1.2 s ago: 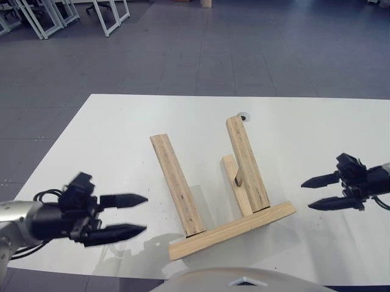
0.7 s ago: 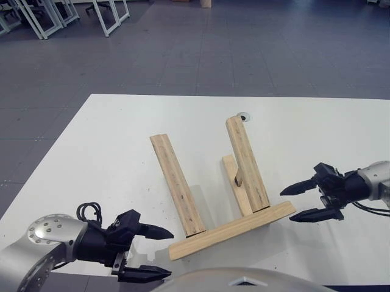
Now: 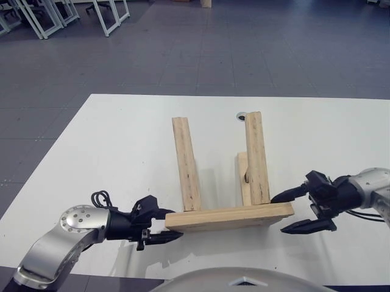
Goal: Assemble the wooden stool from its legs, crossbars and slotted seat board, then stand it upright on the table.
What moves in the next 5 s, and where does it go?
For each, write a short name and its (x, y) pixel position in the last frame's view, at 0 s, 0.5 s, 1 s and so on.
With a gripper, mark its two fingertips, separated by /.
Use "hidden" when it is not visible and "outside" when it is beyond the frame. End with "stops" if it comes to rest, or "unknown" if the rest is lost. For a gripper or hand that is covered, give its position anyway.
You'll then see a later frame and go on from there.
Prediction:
wooden stool: (225, 189) (229, 187) (227, 184) (230, 176) (235, 168) (234, 156) stops
left gripper: (180, 214)/(183, 234) (184, 209)/(185, 223) (182, 210)/(184, 223) (179, 190)/(179, 200) (175, 171)/(175, 172) (174, 149)/(173, 140) (163, 136)/(161, 124) (153, 125)/(157, 121) (167, 112)/(178, 118) (177, 117)/(182, 121) (178, 122)/(183, 126)
right gripper: (271, 201)/(280, 230) (265, 206)/(268, 232) (269, 203)/(269, 215) (270, 189)/(271, 198) (283, 170)/(284, 171) (282, 153)/(284, 137) (288, 144)/(294, 118) (293, 131)/(298, 117) (281, 119)/(271, 124) (266, 122)/(260, 126) (262, 126)/(257, 130)

